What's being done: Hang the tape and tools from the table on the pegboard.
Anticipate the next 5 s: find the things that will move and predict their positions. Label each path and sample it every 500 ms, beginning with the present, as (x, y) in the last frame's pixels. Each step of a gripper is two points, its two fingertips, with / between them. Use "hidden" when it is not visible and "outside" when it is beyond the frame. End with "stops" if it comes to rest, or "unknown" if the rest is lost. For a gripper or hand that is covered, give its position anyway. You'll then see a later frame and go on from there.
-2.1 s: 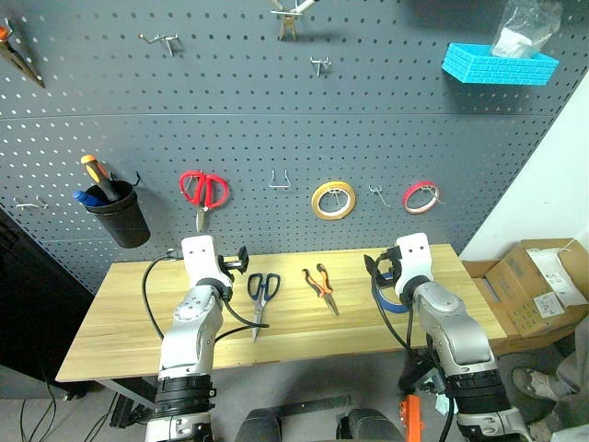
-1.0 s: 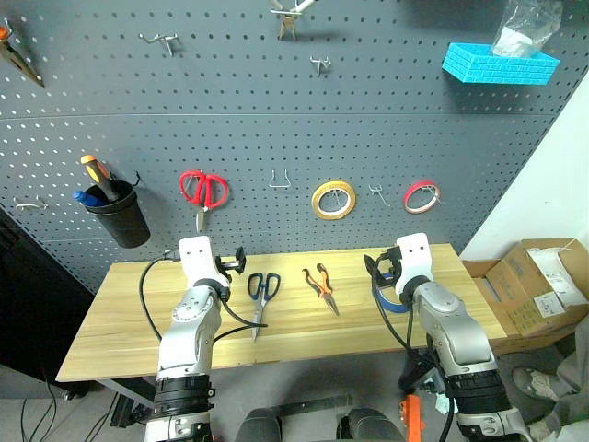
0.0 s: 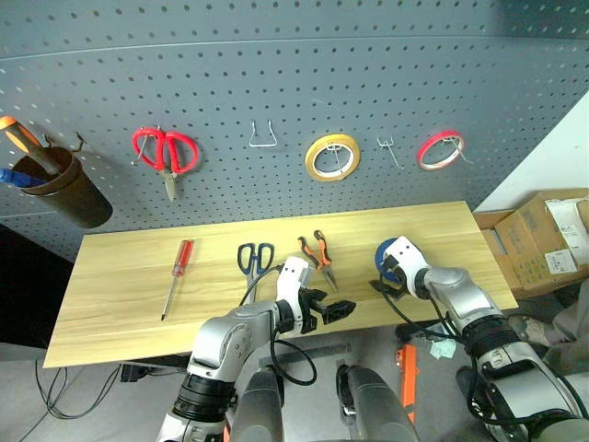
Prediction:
blue tape roll: (397, 259) (396, 261) (396, 259) (391, 227) (387, 194) (375, 192) (365, 192) (372, 185) (383, 172) (389, 164) (391, 162)
orange and black pliers: (320, 259) (320, 257) (321, 259) (318, 268) (314, 277) (315, 280) (314, 281) (319, 275) (323, 265) (323, 260) (323, 259)
blue-handled scissors: (254, 274) (254, 272) (255, 274) (254, 286) (252, 298) (253, 301) (251, 302) (255, 292) (258, 279) (257, 273) (259, 272)
red-handled screwdriver: (178, 276) (177, 274) (179, 276) (181, 285) (183, 295) (184, 298) (182, 301) (184, 293) (185, 281) (184, 274) (185, 273)
left gripper: (326, 294)/(355, 305) (329, 290)/(358, 303) (332, 280)/(359, 292) (336, 250)/(353, 258) (340, 221)/(348, 223) (341, 215)/(348, 215) (307, 229)/(326, 231) (273, 267)/(303, 271) (263, 290)/(294, 294) (258, 296)/(291, 297) (255, 296)/(288, 296)
right gripper: (369, 282)/(394, 264) (378, 281)/(394, 268) (384, 276)/(393, 269) (376, 248)/(386, 241) (369, 219)/(378, 214) (355, 218)/(380, 207) (342, 250)/(376, 236) (326, 276)/(352, 256) (319, 278)/(338, 255) (315, 274)/(335, 256) (313, 270)/(332, 260)

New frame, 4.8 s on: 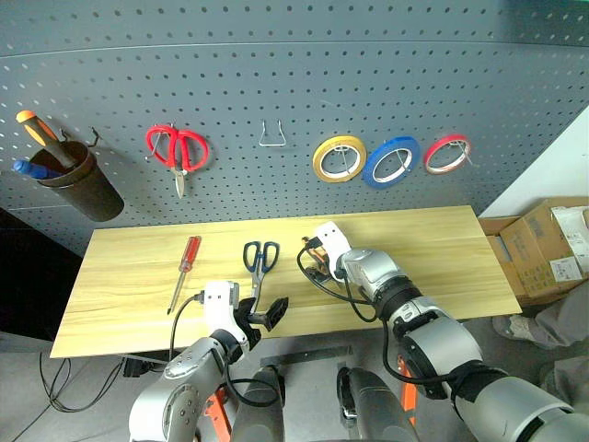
blue tape roll: (391, 162) (390, 163) (394, 161) (388, 178) (391, 182) (401, 186) (407, 188) stops
orange and black pliers: (322, 260) (324, 258) (319, 242) (290, 140) (281, 87) (282, 104) (292, 105) (298, 104) (301, 105) (305, 115) (308, 131)
blue-handled scissors: (259, 272) (259, 272) (264, 264) (248, 256) (260, 278) (270, 280) (276, 278) stops
red-handled screwdriver: (185, 273) (185, 273) (182, 273) (187, 279) (193, 284) (202, 279) (207, 276) stops
left gripper: (255, 298)/(288, 298) (256, 293)/(288, 293) (264, 257)/(289, 255) (288, 229)/(298, 228) (278, 191)/(285, 190) (262, 178)/(269, 176) (259, 174)/(265, 172) (258, 174)/(264, 172) (257, 175)/(264, 174) (251, 185)/(262, 182) (235, 205)/(257, 201)
right gripper: (309, 272)/(332, 259) (319, 267)/(331, 262) (311, 251)/(323, 245) (280, 162)/(293, 159) (271, 107)/(285, 106) (270, 121)/(283, 120) (279, 121)/(292, 120) (286, 121)/(299, 120) (292, 123)/(304, 121) (297, 140)/(312, 137) (300, 176)/(327, 169)

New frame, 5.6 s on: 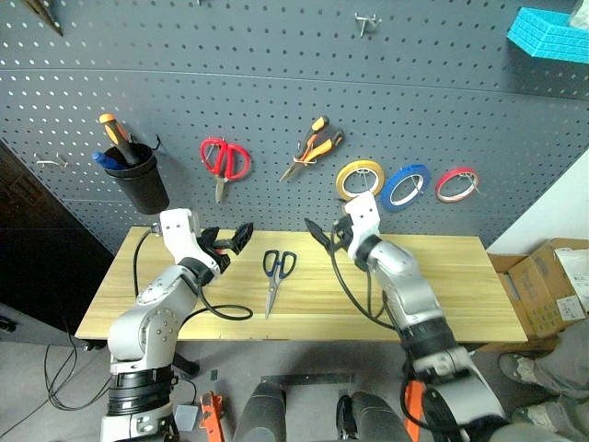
blue tape roll: (405, 187) (382, 173) (387, 157) (384, 156) (381, 156) (387, 178) (383, 190) (382, 192) (382, 192) (379, 179) (383, 161)
orange and black pliers: (311, 150) (283, 143) (281, 123) (274, 122) (272, 122) (287, 145) (292, 159) (293, 163) (293, 163) (284, 149) (277, 127)
blue-handled scissors: (275, 279) (260, 278) (258, 269) (263, 264) (250, 258) (200, 218) (184, 190) (202, 201) (204, 191) (199, 180) (176, 162)
red-handled screwdriver: (208, 277) (188, 278) (183, 270) (179, 271) (176, 271) hidden (197, 286) (197, 286) (197, 286) (190, 281) (180, 272)
left gripper: (217, 228)/(252, 223) (231, 282)/(264, 280) (237, 280)/(263, 280) (256, 276)/(262, 277) (243, 272)/(249, 273) (191, 236)/(198, 237) (178, 210)/(185, 211) (197, 223)/(205, 223) (180, 220)/(218, 218) (143, 264)/(181, 262) (152, 259)/(186, 258)
right gripper: (305, 218)/(345, 207) (311, 297)/(326, 261) (314, 319)/(323, 275) (315, 313)/(325, 271) (303, 282)/(319, 240) (286, 215)/(318, 182) (283, 205)/(316, 171) (287, 201)/(320, 168) (292, 201)/(324, 168) (239, 269)/(266, 230) (226, 264)/(254, 224)

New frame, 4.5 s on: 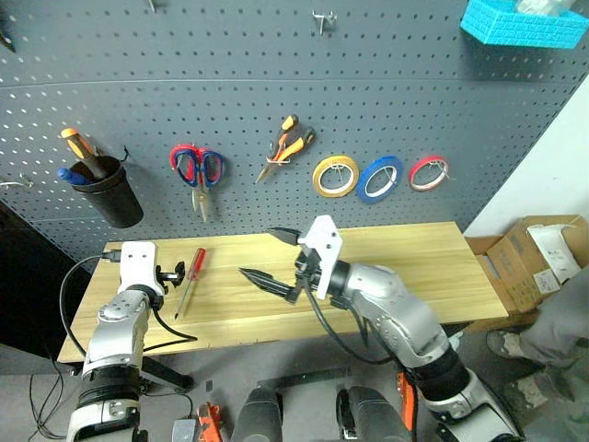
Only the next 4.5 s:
blue tape roll: (379, 179) (383, 161) (385, 144) (388, 143) (387, 152) (395, 178) (401, 192) (399, 193) stops
orange and black pliers: (284, 149) (277, 127) (267, 107) (271, 106) (273, 115) (297, 143) (310, 155) (309, 156) stops
blue-handled scissors: (199, 180) (176, 162) (155, 147) (157, 147) (165, 153) (200, 167) (221, 175) (222, 177) (222, 179) (226, 181)
red-handled screwdriver: (190, 281) (180, 272) (170, 265) (179, 262) (189, 256) (131, 166) (102, 85) (112, 107) (122, 146) (153, 165)
left gripper: (143, 264)/(181, 262) (152, 259)/(186, 258) (160, 250)/(190, 250) (178, 250)/(187, 250) (187, 247)/(195, 248) (127, 165)/(136, 165) (97, 80)/(108, 79) (107, 100)/(118, 98) (111, 141)/(127, 139) (114, 157)/(156, 158)
right gripper: (239, 269)/(266, 230) (226, 264)/(254, 224) (231, 264)/(258, 225) (237, 255)/(263, 217) (254, 232)/(281, 202) (231, 187)/(263, 162) (232, 182)/(265, 155) (241, 184)/(273, 157) (248, 186)/(279, 161) (248, 189)/(281, 163)

